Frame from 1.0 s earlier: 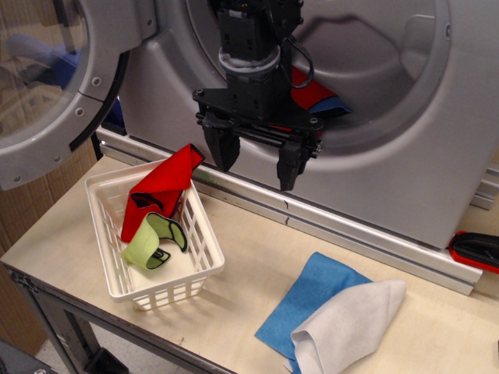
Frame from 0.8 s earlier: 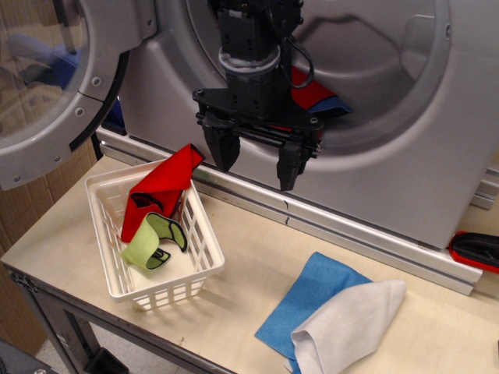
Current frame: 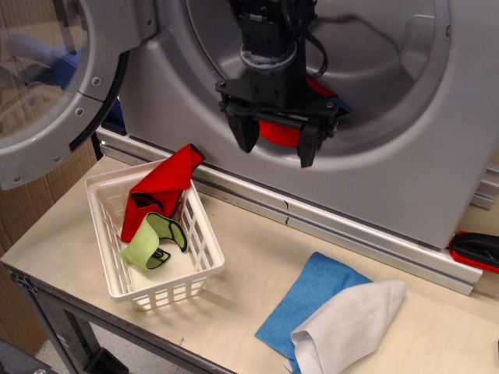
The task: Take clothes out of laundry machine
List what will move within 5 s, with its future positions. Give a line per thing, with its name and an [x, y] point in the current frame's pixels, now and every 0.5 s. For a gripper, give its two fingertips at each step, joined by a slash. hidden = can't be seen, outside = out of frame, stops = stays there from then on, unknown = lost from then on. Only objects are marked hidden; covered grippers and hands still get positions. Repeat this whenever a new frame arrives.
red cloth: [285, 111] [285, 111] [285, 111] [287, 126] [289, 120] [261, 121] [220, 123] [179, 180] [138, 238] [141, 238] [153, 225]
dark blue cloth: [324, 103] [324, 103] [324, 103] [330, 112] [327, 109] [295, 108] [253, 104] [211, 158] [168, 212] [178, 215] [189, 221]
light green cloth: hidden [262, 118] [262, 118] [265, 131] [268, 129] [244, 136] [204, 147] [163, 203] [122, 259] [126, 264] [140, 274]
black robot gripper: [247, 152]/[306, 167] [263, 123]/[321, 135] [278, 99]/[334, 108] [281, 114]/[332, 123] [285, 115]/[317, 119] [262, 113]/[282, 115] [223, 110]/[240, 111] [179, 169]/[196, 169] [134, 229]/[151, 226] [124, 228]/[164, 221] [103, 204]/[174, 194]

